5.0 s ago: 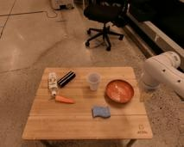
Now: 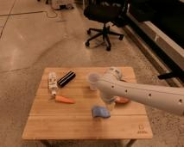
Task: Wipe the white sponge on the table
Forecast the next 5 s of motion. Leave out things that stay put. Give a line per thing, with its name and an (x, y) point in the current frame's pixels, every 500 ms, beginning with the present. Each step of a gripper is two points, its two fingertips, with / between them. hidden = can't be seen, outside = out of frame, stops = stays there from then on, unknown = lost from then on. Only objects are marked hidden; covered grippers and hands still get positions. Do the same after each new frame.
robot's right gripper: (110, 113)/(101, 99) (108, 113)/(100, 101) (107, 114)/(99, 102) (104, 112)/(98, 104) (101, 112)/(97, 106) (99, 112)/(95, 106) (98, 113)/(94, 107) (96, 113)/(92, 107) (94, 113)/(90, 107) stops

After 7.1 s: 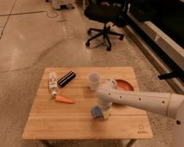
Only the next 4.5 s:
blue sponge: (101, 112) (99, 114) (97, 115) (94, 115) (93, 114) (91, 113) (90, 112) (90, 110) stops
robot's right gripper: (102, 116)/(99, 110) (101, 113)/(100, 112) (97, 114)/(96, 113) (94, 114)/(94, 113) (93, 112)/(92, 111) (91, 112)/(90, 111) (91, 111)/(91, 110) stops

